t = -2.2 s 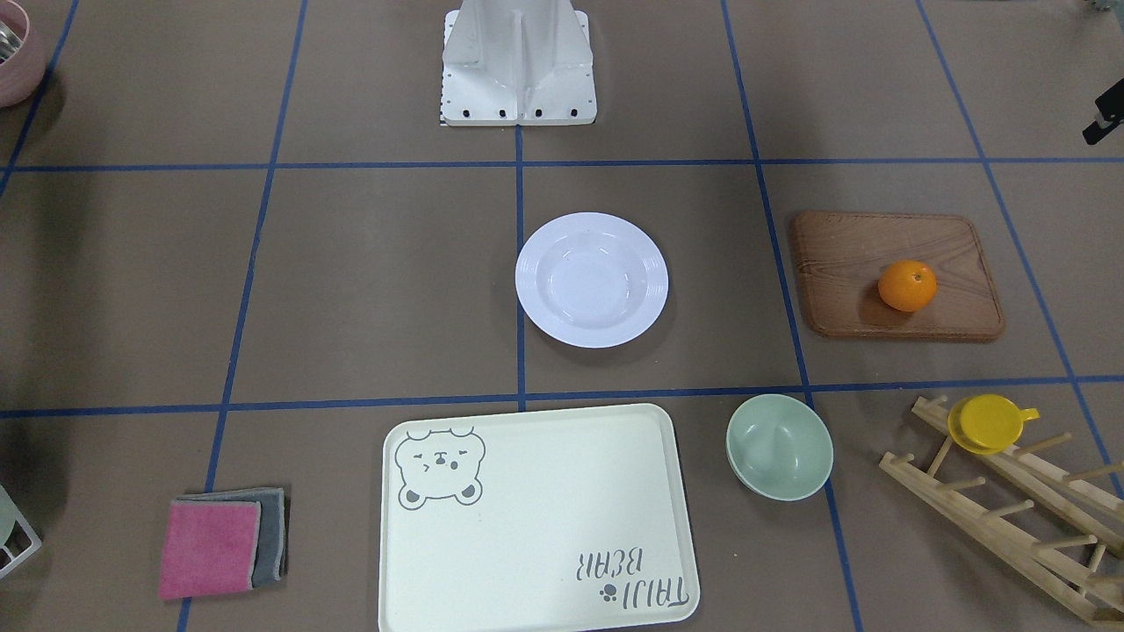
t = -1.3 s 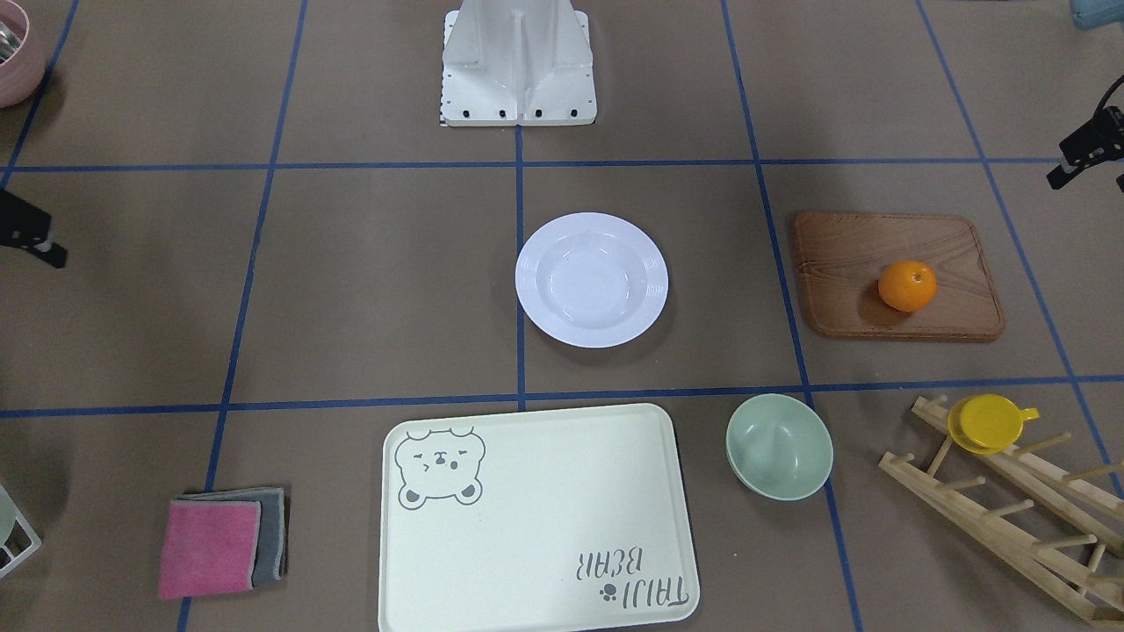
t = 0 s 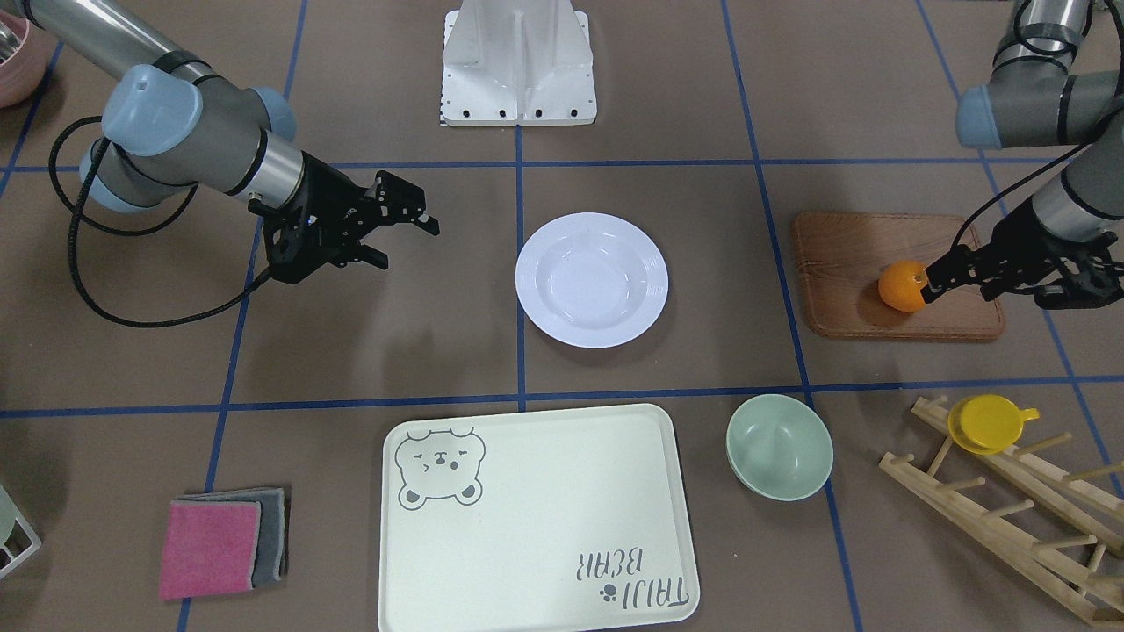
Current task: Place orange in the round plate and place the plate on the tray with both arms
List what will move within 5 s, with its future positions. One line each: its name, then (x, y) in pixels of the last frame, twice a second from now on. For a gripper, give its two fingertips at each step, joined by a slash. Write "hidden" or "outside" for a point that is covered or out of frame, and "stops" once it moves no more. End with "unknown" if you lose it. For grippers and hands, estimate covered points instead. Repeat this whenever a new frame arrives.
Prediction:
orange: (906, 286) (906, 286) (906, 286) (906, 286) (906, 286) (859, 284) (800, 281) (736, 275) (662, 262) (605, 264) (590, 291)
robot's left gripper: (983, 295)/(927, 296) (963, 300)/(908, 303) (933, 294)/(879, 297) (935, 286)/(881, 288) (930, 283)/(879, 286) (916, 283)/(873, 285) (879, 277)/(832, 280) (733, 269)/(683, 275) (648, 249)/(597, 253) (647, 248)/(584, 252) (693, 257)/(626, 258)
robot's right gripper: (437, 230)/(390, 263) (457, 225)/(411, 257) (464, 226)/(418, 258) (467, 225)/(422, 256) (468, 224)/(423, 256) (468, 224)/(423, 256) (481, 227)/(438, 257) (517, 237)/(477, 267) (527, 245)/(488, 274) (547, 255)/(509, 281) (552, 262)/(522, 282)

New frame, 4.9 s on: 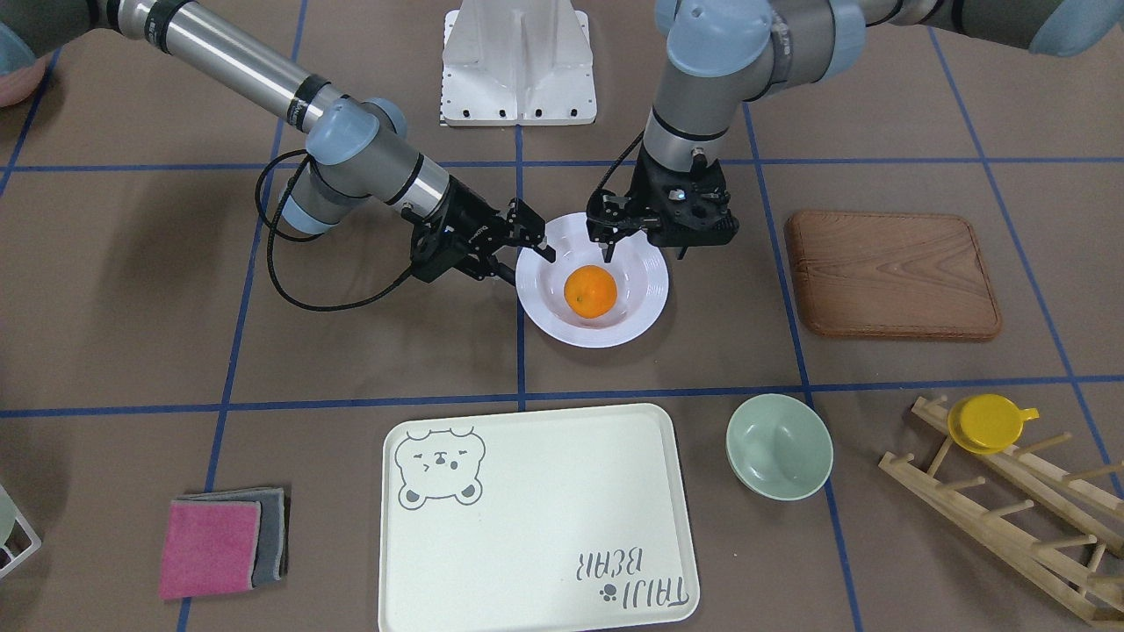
orange: (590, 291) (589, 291) (589, 288) (617, 254) (644, 269) (640, 331) (607, 410) (575, 489) (557, 514) (546, 518) (534, 517)
white round plate: (592, 279) (599, 278) (606, 277) (618, 272) (624, 271) (610, 309) (581, 381) (553, 452) (537, 480) (528, 490) (520, 499)
robot's left gripper: (678, 255)/(612, 258) (727, 260)/(659, 259) (745, 263)/(676, 262) (769, 264)/(699, 261) (778, 263)/(708, 260) (817, 259)/(744, 255) (940, 275)/(860, 266) (1004, 292)/(919, 281) (1021, 297)/(936, 287) stops
robot's right gripper: (553, 259)/(519, 281) (552, 265)/(524, 283) (565, 259)/(542, 275) (564, 256)/(562, 257) (568, 249)/(566, 251) (566, 256)/(564, 257) (536, 322)/(535, 322) (513, 393)/(512, 394) (496, 425)/(495, 425) (491, 437)/(482, 435) (494, 425)/(446, 417)

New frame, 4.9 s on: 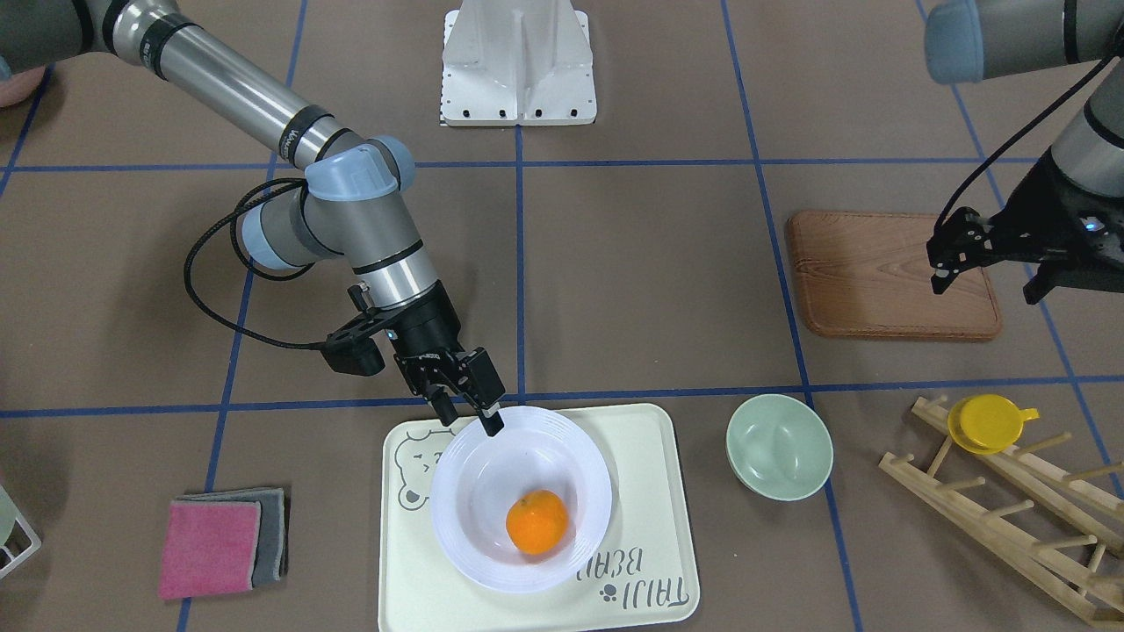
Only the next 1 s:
orange: (537, 521) (520, 500) (504, 479)
robot's left gripper: (1025, 297)/(939, 287) (1034, 296)/(948, 285) (1107, 273)/(1023, 257)
robot's right gripper: (496, 431)/(455, 424) (442, 369)/(372, 370) (296, 316)/(209, 324)

